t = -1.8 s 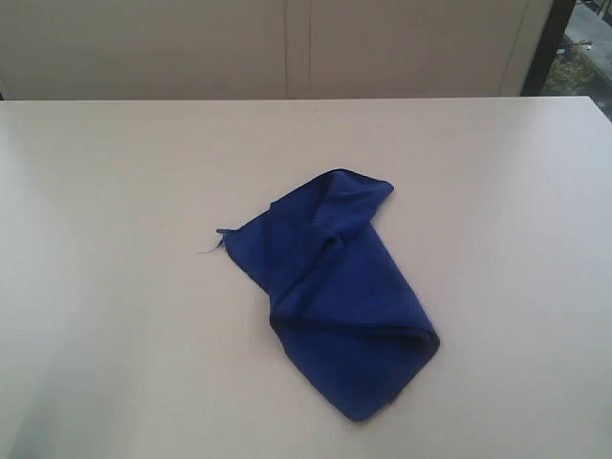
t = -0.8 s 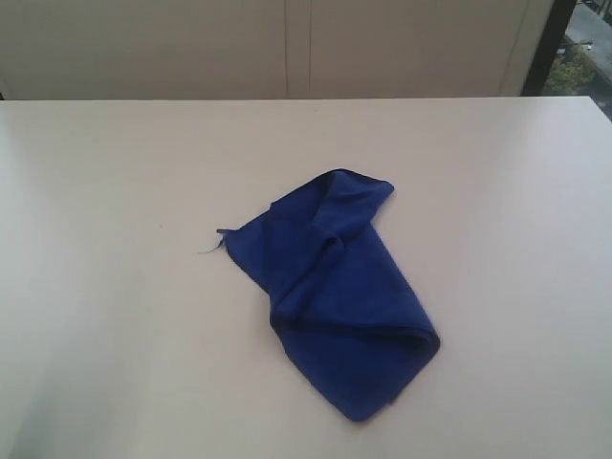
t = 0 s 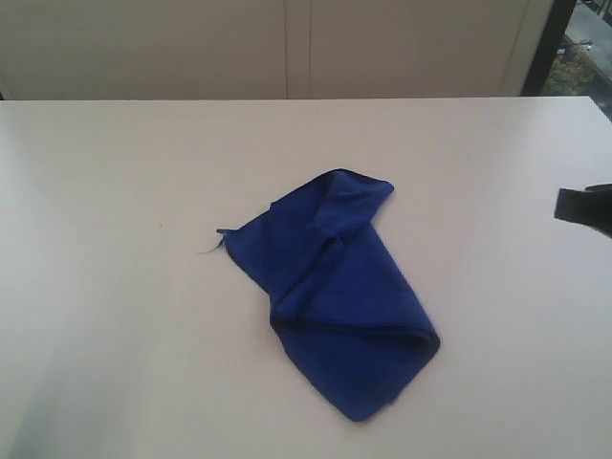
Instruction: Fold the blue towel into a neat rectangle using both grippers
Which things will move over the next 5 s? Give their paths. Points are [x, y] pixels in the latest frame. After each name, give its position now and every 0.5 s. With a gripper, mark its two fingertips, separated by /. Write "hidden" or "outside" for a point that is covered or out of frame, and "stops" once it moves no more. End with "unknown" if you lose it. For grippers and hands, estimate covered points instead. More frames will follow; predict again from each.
right gripper: [558, 205]/[566, 218] [440, 218]/[444, 231] [349, 226]/[356, 242] [321, 224]/[333, 244] [321, 218]/[330, 233] [335, 210]/[339, 218] [359, 201]/[362, 211] [372, 199]/[375, 210] [377, 193]/[381, 203] stops

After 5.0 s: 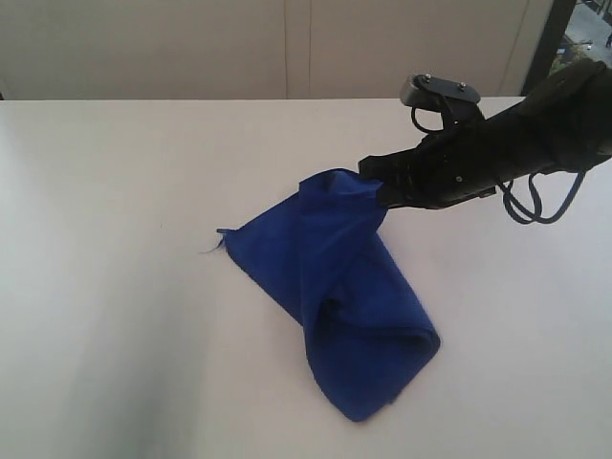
blue towel: [339, 287] [340, 286] [340, 286] [342, 287] [321, 270] [281, 265] [288, 314] [313, 343] [310, 339] [296, 302] [292, 281]
left gripper: outside [110, 245]/[95, 250] [240, 236]/[214, 244] [236, 243]/[223, 247] [200, 213]/[193, 217] [98, 166]/[90, 172] [21, 169]/[12, 177] outside [62, 191]/[52, 195] [73, 181]/[63, 185] [70, 183]/[60, 187]
right gripper: [377, 194]/[381, 205] [378, 192]/[382, 203] [380, 189]/[383, 200] [381, 186]/[385, 197] [393, 168]/[398, 178] [450, 150]/[458, 160] [512, 161]/[520, 169] outside [522, 167]/[533, 172] [496, 161]/[506, 167] [487, 159]/[497, 165]

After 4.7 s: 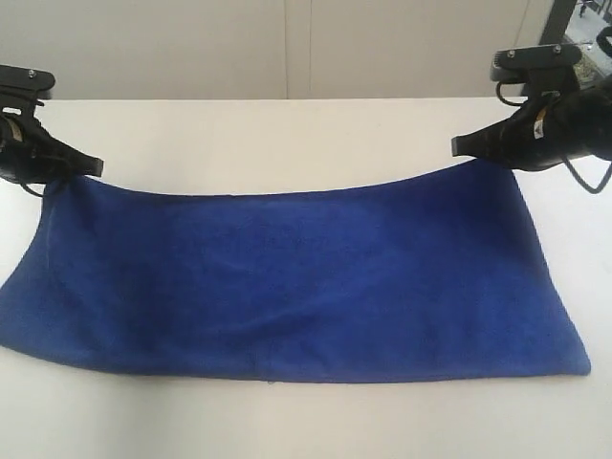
left gripper: [71, 179]/[61, 183] [69, 186]/[59, 190] [67, 189]/[57, 194] [56, 186]/[47, 191] [42, 184]/[23, 191] [26, 209]/[4, 217] [12, 269]/[0, 285] [6, 298]/[0, 317] [7, 304]/[0, 310] [70, 268]/[64, 275] [121, 233]/[116, 241]
right gripper: [487, 159]/[497, 165] [487, 159]/[497, 165] [491, 158]/[501, 165] [474, 161]/[485, 167] [508, 158]/[543, 164] [516, 205]/[529, 207] [510, 253]/[521, 254] [508, 262]/[518, 263] stops

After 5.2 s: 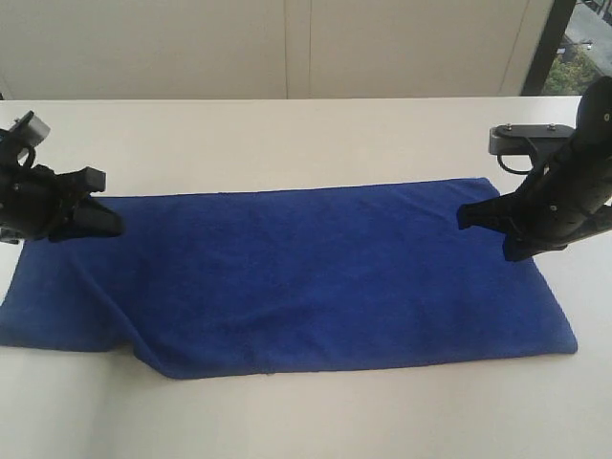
blue towel: [283, 278] [283, 278] [287, 278] [294, 277] [309, 275] [314, 274] [314, 274] [314, 274] [313, 275] [315, 275] [288, 278]
left gripper: [123, 226]/[119, 233] [38, 272]/[31, 306] [22, 288]/[15, 315] [40, 282]/[32, 293] [110, 213]/[104, 222] [132, 187]/[107, 204] [138, 209]/[107, 225] [141, 216]/[123, 227] [141, 198]/[136, 205] [104, 213]/[98, 224] [52, 292]/[42, 305]

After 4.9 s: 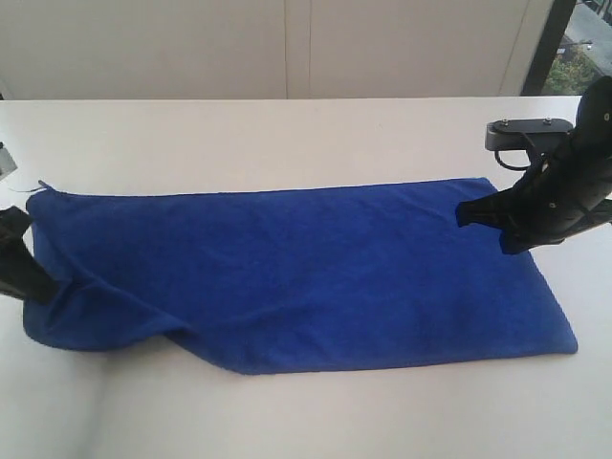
blue towel: [289, 277] [279, 282] [275, 284] [275, 284] [275, 284] [275, 284] [275, 284] [275, 284] [276, 284] [276, 284] [283, 287]
left gripper: [56, 288]/[47, 301] [23, 317]/[12, 330] outside outside [11, 303]/[0, 320] [7, 296]/[0, 316] outside outside outside outside outside
right gripper: [503, 251]/[514, 252] [503, 251]/[514, 252] [503, 251]/[514, 252] [501, 259]/[512, 260] [500, 266]/[510, 267] [506, 277]/[517, 278] [533, 305]/[544, 306] [541, 341]/[552, 344] [538, 334]/[549, 337] [535, 327]/[545, 329] [552, 338]/[562, 340]

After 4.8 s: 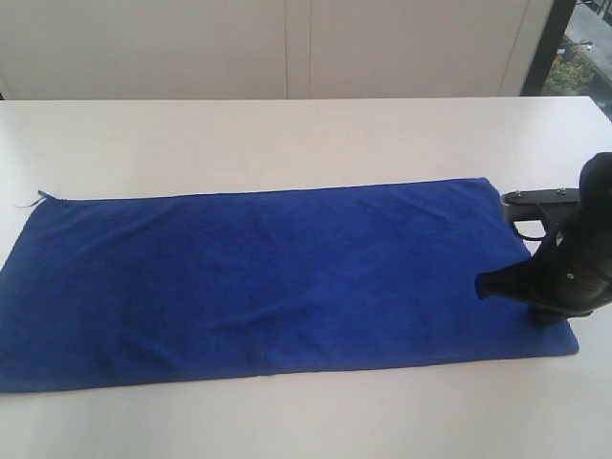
blue towel: [276, 284] [294, 292] [301, 296] [301, 296] [301, 296] [304, 295] [304, 295] [304, 295] [304, 295] [306, 295] [319, 297]
right gripper: [534, 325]/[544, 327] [579, 357]/[589, 360] [577, 325]/[588, 328] [551, 268]/[560, 269] [549, 272]/[558, 273] [568, 239]/[577, 240] [576, 253]/[584, 255] [566, 265]/[584, 268] [554, 273]/[582, 278] [566, 277]/[579, 279] [586, 282]/[596, 284]

